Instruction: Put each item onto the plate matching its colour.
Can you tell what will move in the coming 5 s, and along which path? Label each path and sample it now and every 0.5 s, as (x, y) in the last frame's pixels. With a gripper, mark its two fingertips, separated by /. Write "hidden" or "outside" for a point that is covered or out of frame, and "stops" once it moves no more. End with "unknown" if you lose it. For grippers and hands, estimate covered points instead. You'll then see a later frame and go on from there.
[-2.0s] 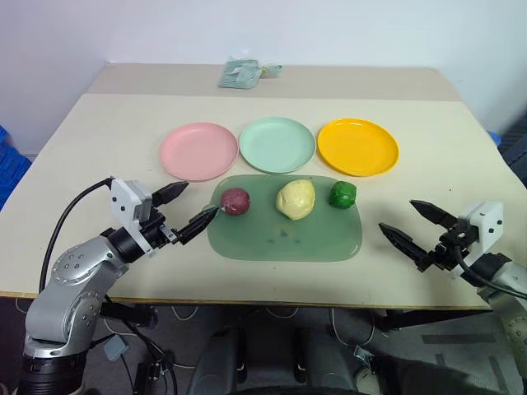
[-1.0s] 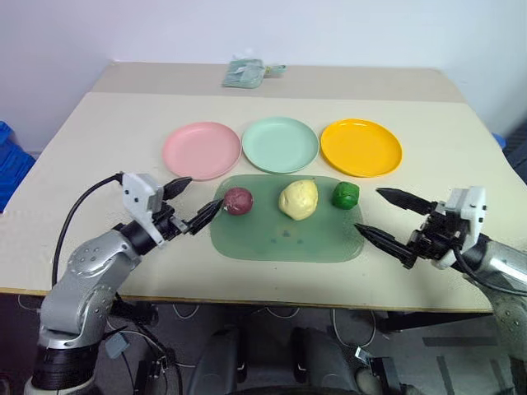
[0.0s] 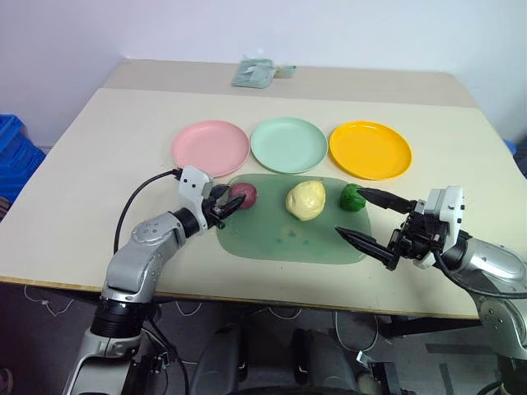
purple onion: (242, 196) (249, 191) (249, 192) (252, 186) (256, 185) (256, 180) (256, 181) (256, 182) (257, 182) (242, 168) (213, 152)
left gripper: (230, 185)/(246, 195) (237, 188)/(241, 191) (224, 170)/(253, 184) (242, 177)/(259, 184) (249, 177)/(253, 180) (245, 170)/(249, 171) (238, 173)/(257, 181) (235, 175)/(264, 187) (243, 174)/(269, 184) (231, 161)/(256, 167) (200, 140)/(229, 143)
right gripper: (357, 190)/(335, 227) (353, 187)/(332, 225) (353, 187)/(331, 223) (355, 193)/(331, 230) (353, 188)/(330, 226) (351, 191)/(328, 228) (349, 190)/(328, 228) (349, 189)/(328, 228) (353, 189)/(331, 227) (356, 188)/(333, 225) (350, 183)/(327, 220)

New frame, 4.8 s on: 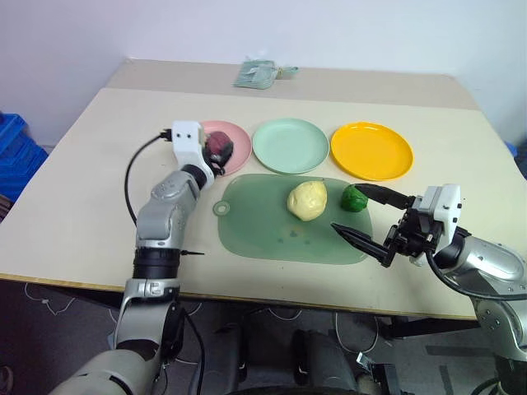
purple onion: (218, 145) (206, 163) (202, 164) (198, 165) stops
pale yellow vegetable: (307, 201) (305, 200) (301, 200) (298, 199) (295, 201) (291, 205) (286, 209) (285, 201) (306, 145) (333, 131) (349, 149)
green vegetable: (354, 198) (352, 197) (348, 196) (344, 195) stops
left gripper: (206, 138)/(231, 142) (190, 142)/(225, 143) (199, 179)/(222, 198) (207, 216)/(219, 254) (212, 231)/(219, 277) (217, 233)/(223, 280) (224, 235)/(232, 284) (228, 238)/(239, 288) (232, 238)/(246, 288) (234, 237)/(249, 287) (238, 235)/(254, 284)
right gripper: (354, 186)/(331, 223) (344, 178)/(320, 216) (328, 178)/(305, 211) (313, 178)/(289, 207) (302, 180)/(280, 206) (294, 184)/(273, 211) (286, 188)/(270, 215) (284, 181)/(270, 203) (310, 124)/(293, 143) (338, 109)/(317, 120) (360, 109)/(333, 124)

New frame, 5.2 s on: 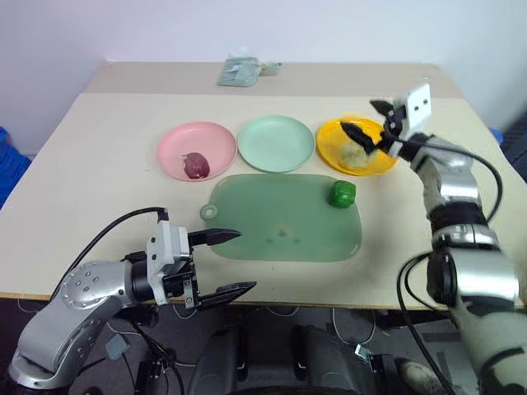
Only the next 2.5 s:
green vegetable: (342, 194) (342, 194) (340, 189) (291, 134) (279, 140) (287, 128)
left gripper: (241, 234)/(257, 283) (236, 223)/(247, 268) (233, 226)/(245, 270) (222, 216)/(242, 254) (182, 198)/(217, 214) (178, 197)/(215, 212)
right gripper: (370, 101)/(340, 122) (351, 162)/(328, 182) (345, 178)/(323, 194) (299, 128)/(274, 140) (286, 136)/(263, 145) (294, 123)/(267, 136)

